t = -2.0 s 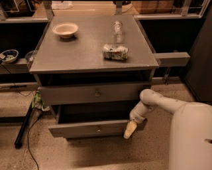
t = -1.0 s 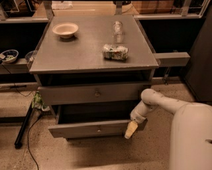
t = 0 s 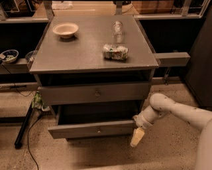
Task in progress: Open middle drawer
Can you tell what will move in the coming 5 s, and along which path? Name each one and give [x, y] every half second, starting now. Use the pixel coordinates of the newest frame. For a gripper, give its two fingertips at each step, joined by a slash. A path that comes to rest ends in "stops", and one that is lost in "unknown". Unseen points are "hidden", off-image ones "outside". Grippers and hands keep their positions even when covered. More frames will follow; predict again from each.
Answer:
robot gripper: [133, 145]/[133, 118] [133, 145]/[133, 118] [133, 144]/[133, 118] [134, 145]/[133, 118] [134, 145]/[133, 118] [134, 144]/[134, 118] [133, 142]/[134, 118] [132, 139]/[133, 118] [131, 133]/[132, 119] [131, 130]/[132, 119] [132, 129]/[132, 119]

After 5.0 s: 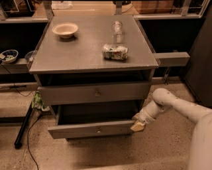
robot gripper: [132, 129]/[132, 119] [132, 127]/[132, 119] [132, 125]/[132, 119] [133, 124]/[132, 119] [133, 123]/[132, 119] [134, 121]/[132, 119] [134, 120]/[133, 118] [134, 120]/[133, 118] [134, 121]/[133, 119] [134, 123]/[133, 119] [136, 128]/[134, 115]

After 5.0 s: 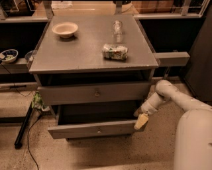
robot gripper: [136, 128]/[134, 115] [137, 130]/[135, 109] [133, 131]/[133, 110] [134, 133]/[133, 111] [135, 136]/[133, 113] [135, 135]/[133, 112] [134, 133]/[133, 112] [134, 135]/[133, 113] [132, 136]/[131, 114] [131, 138]/[130, 115] [131, 140]/[130, 116]

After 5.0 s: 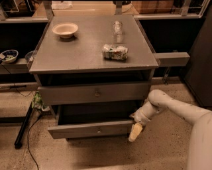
robot gripper: [131, 140]/[130, 116] [130, 141]/[130, 116] [129, 141]/[130, 116] [128, 140]/[130, 116] [127, 137]/[129, 116] [126, 131]/[129, 118] [127, 129]/[129, 118] stops

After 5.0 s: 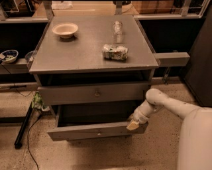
robot gripper: [128, 128]/[128, 119] [128, 128]/[128, 119] [128, 127]/[128, 120] [129, 126]/[128, 120] [129, 126]/[128, 120] [130, 132]/[129, 119] [131, 137]/[130, 118] [132, 141]/[131, 117] [132, 143]/[132, 119] stops

